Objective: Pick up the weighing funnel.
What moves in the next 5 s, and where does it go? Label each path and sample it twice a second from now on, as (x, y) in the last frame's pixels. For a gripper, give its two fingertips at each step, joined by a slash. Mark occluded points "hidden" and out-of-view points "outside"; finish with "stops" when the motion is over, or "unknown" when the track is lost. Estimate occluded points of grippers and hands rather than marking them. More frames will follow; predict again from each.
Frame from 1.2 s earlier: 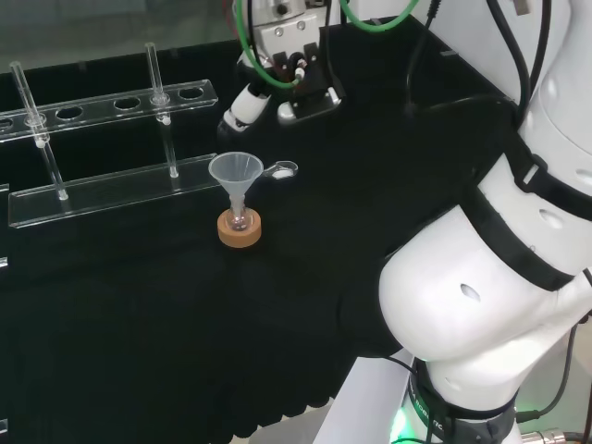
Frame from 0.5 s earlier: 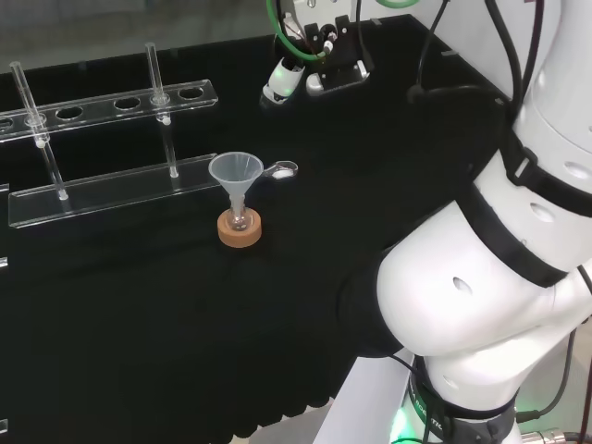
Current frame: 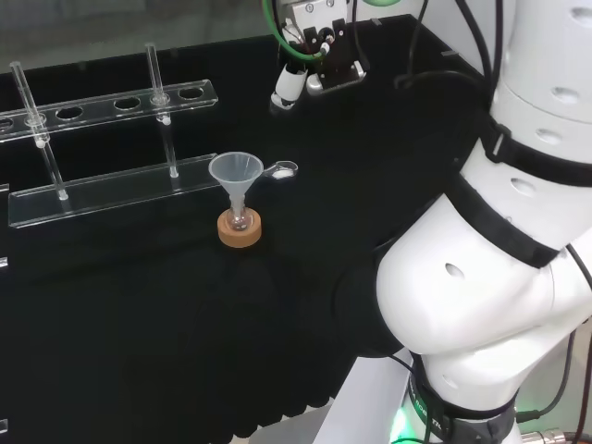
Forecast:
robot gripper: (277, 113)/(278, 91) (277, 132)/(278, 108) (276, 157)/(275, 130) (278, 175)/(276, 147) (282, 178)/(278, 151) (285, 180)/(280, 153) (287, 182)/(281, 155) (286, 184)/(280, 157) (284, 185)/(279, 160) (282, 187)/(278, 162) (280, 189)/(276, 164)

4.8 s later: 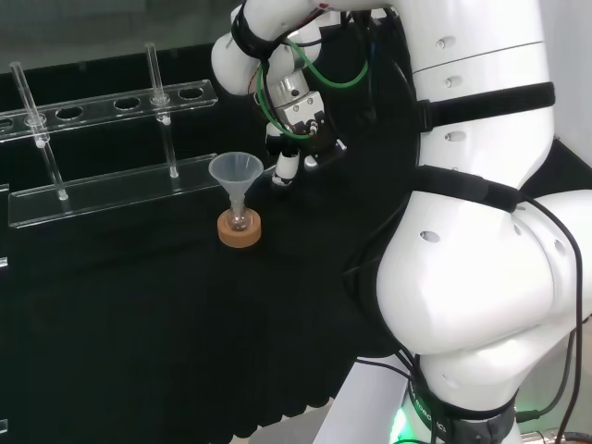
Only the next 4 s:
clear glass weighing funnel: (277, 170) (277, 170) (277, 170) (277, 171) (281, 167) (288, 154) (295, 140) (299, 129) (301, 123)
robot gripper: (279, 190)/(275, 164) (281, 188)/(278, 164) (281, 185)/(279, 165) (281, 185)/(279, 166) (284, 180)/(282, 162) (292, 166)/(290, 148) (299, 151)/(297, 133) (303, 140)/(301, 123) (304, 134)/(302, 117)

